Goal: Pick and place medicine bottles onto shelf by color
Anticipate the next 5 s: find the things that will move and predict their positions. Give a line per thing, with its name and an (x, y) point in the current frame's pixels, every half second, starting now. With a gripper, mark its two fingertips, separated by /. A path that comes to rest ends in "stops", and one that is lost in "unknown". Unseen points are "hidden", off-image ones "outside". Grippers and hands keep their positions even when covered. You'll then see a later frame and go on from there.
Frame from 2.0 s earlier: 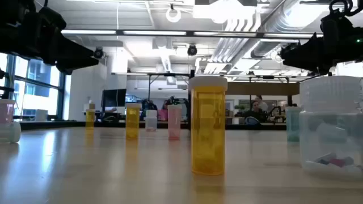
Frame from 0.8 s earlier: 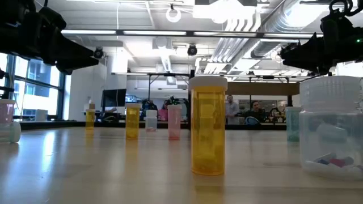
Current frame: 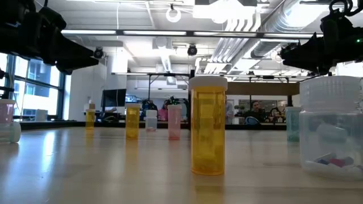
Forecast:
robot's left gripper: (98, 62)/(93, 55) (98, 62)/(93, 55) (98, 62)/(93, 55) (98, 62)/(93, 55) (98, 62)/(93, 55) (98, 62)/(93, 55) (98, 62)/(93, 55) (99, 56)/(93, 47) (98, 54)/(92, 43) (100, 42)/(94, 32) (100, 38)/(95, 31)

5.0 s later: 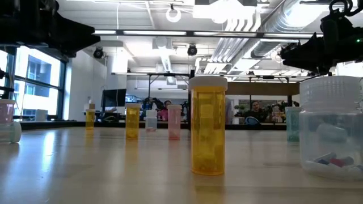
small clear bottle with white cap: (207, 119) (207, 119) (207, 119) (207, 119) (207, 119) (207, 119) (207, 119) (207, 115) (206, 84) (202, 3) (209, 33)
robot's right gripper: (281, 58)/(283, 63) (281, 46)/(281, 53) outside/(280, 6) (255, 19)/(251, 26) (233, 59)/(228, 63) (206, 84)/(205, 87) (200, 106)/(200, 109) (201, 109)/(200, 111) (198, 68)/(197, 71) outside (212, 27)/(216, 30)

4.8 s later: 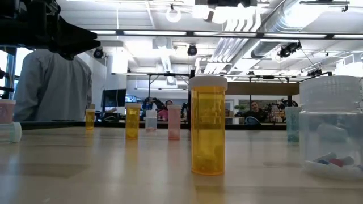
small clear bottle with white cap: (210, 14) (208, 60) (204, 76) stops
robot's left gripper: (100, 44)/(97, 37) (100, 44)/(98, 38) (100, 44)/(98, 38) (100, 45)/(98, 39) (100, 45)/(98, 38) (100, 45)/(97, 39) (100, 46)/(97, 39) (103, 50)/(99, 44) (113, 46)/(110, 36) (114, 69)/(106, 60) (114, 99)/(108, 95)
robot's right gripper: (209, 5)/(214, 7) (205, 54)/(209, 56) (200, 71)/(203, 73) (200, 72)/(204, 74) (198, 71)/(204, 73) (209, 47)/(214, 50) (240, 28)/(238, 37) (246, 43)/(242, 50) (235, 38)/(232, 43) (240, 34)/(236, 39) (239, 34)/(236, 39)

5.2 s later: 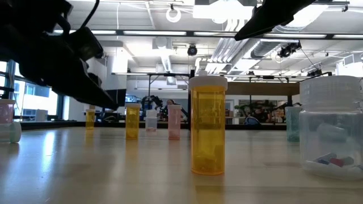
amber pill bottle: (132, 121) (132, 121) (132, 121) (133, 119) (133, 91) (140, 53) (153, 40) (169, 43) (185, 46) (191, 48) (193, 46)
robot's left gripper: (118, 109)/(112, 106) (133, 130)/(132, 132) (135, 134)/(135, 137) (136, 134)/(136, 135) (138, 106)/(137, 105) (141, 61)/(141, 59) (156, 51)/(156, 49) (176, 64)/(176, 63) (190, 65)/(192, 64) (193, 62)/(194, 61) (196, 59)/(197, 57)
robot's right gripper: (239, 34)/(236, 39) (240, 34)/(236, 39) (239, 34)/(235, 38) (239, 33)/(235, 38) (234, 23)/(231, 30) (217, 20)/(215, 28) (191, 19)/(191, 25) (186, 22)/(185, 28) (187, 26)/(187, 32) (189, 31)/(188, 37) (189, 32)/(188, 36)

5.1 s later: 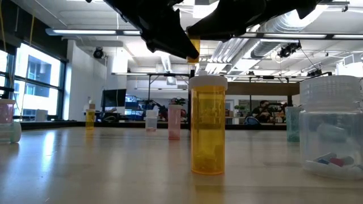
amber pill bottle: (193, 45) (193, 45) (193, 52) (210, 22) (233, 30) (232, 51) (230, 72) (230, 76) stops
robot's left gripper: (196, 59)/(197, 57) (195, 59)/(197, 58) (190, 62)/(194, 62) (180, 51)/(181, 49) (178, 52)/(180, 52) (178, 52)/(180, 52) (178, 52)/(180, 52) (178, 52)/(180, 52) (178, 52)/(180, 52) (174, 56)/(176, 56) (131, 66)/(128, 66)
robot's right gripper: (189, 32)/(188, 36) (189, 33)/(188, 36) (189, 40)/(189, 42) (208, 11)/(209, 13) (231, 26)/(234, 28) (224, 64)/(228, 66) (224, 72)/(228, 73) (226, 75)/(229, 75) (225, 74)/(230, 74) (237, 60)/(242, 62) (250, 62)/(251, 66)

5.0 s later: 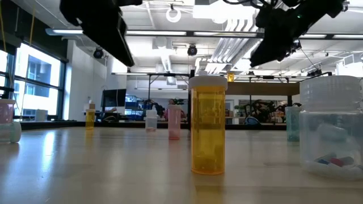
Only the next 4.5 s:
teal pill bottle: (5, 133) (5, 133) (5, 133) (5, 133) (5, 133) (6, 133) (8, 133) (31, 121) (137, 57) (202, 10)
robot's left gripper: (131, 66)/(128, 66) (72, 59)/(61, 56) (13, 59)/outside (3, 97)/outside outside outside outside outside (127, 70)/(126, 67) (202, 17)/(202, 10)
robot's right gripper: (250, 62)/(251, 66) (243, 41)/(243, 47) (244, 36)/(244, 42) (245, 38)/(245, 44) (246, 39)/(246, 45) (246, 39)/(246, 45) (246, 39)/(246, 45) (246, 39)/(245, 45) (245, 37)/(245, 43) outside/(243, 8)

